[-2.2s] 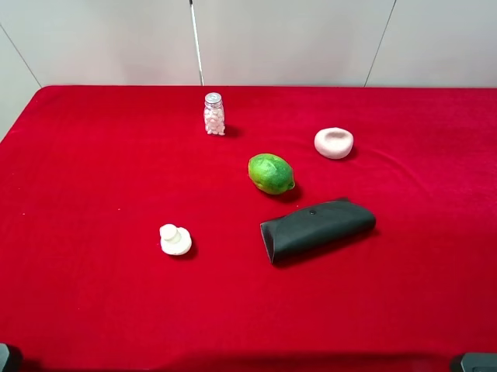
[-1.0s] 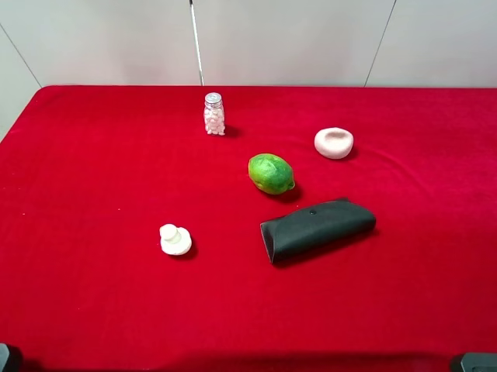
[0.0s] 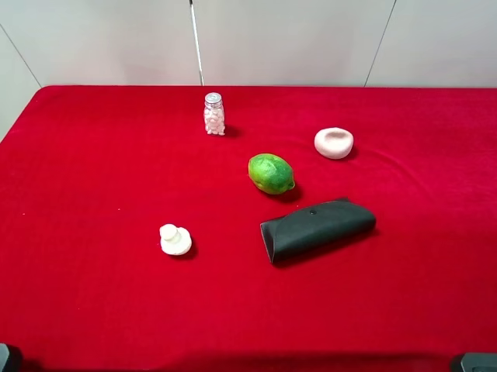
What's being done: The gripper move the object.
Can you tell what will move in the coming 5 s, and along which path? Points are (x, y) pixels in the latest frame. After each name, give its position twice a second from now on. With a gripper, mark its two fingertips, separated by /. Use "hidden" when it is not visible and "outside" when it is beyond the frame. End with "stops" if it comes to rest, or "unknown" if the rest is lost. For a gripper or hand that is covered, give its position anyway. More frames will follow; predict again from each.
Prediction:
black robot gripper: outside outside outside outside (453, 133)/(450, 113) (377, 125)/(371, 108) (298, 113)/(292, 99) (243, 99)/(236, 87) (203, 95)/(201, 81) (175, 94)/(185, 75) (167, 99)/(190, 72)

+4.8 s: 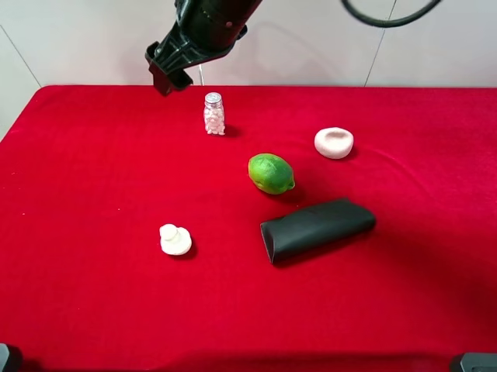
black robot gripper: (165, 95)/(186, 71) (171, 107)/(198, 74) (193, 111)/(219, 79) (195, 113)/(221, 83) (197, 117)/(222, 87) (198, 125)/(223, 94) (198, 131)/(224, 100) (196, 134)/(223, 104) (198, 133)/(221, 108) (201, 130)/(219, 112) (204, 128)/(217, 114)

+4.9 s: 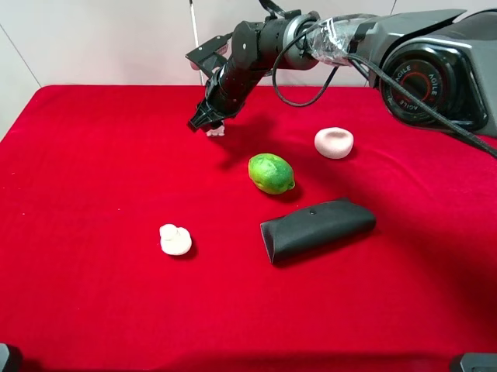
small glass bottle of pills with silver cap: (214, 116) (214, 115) (215, 102) (251, 107) (312, 124) (370, 142) (406, 153) (423, 157) (418, 167) (412, 177) (408, 185)
black robot gripper: (204, 128)/(217, 115) (204, 126)/(217, 112) (203, 112)/(217, 98) (238, 118)/(252, 104) (296, 135)/(310, 120) (352, 153)/(367, 139) (388, 163)/(403, 149) (403, 166)/(419, 153) (398, 176)/(414, 163) (393, 186)/(410, 173) (390, 193)/(406, 180)

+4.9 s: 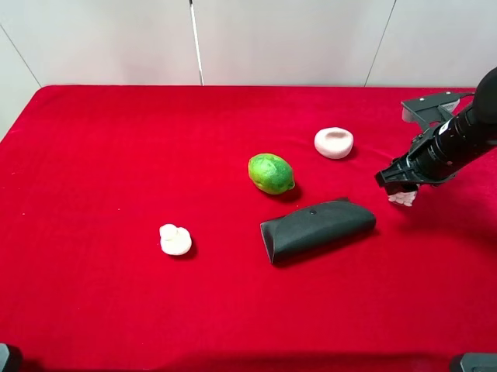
black robot gripper: (390, 194)/(406, 181) (389, 192)/(406, 179) (390, 192)/(406, 179) (387, 193)/(408, 177) (377, 193)/(415, 169) (378, 185)/(418, 160) (394, 173)/(436, 149) (430, 172)/(467, 148) (472, 200)/(494, 178) outside outside

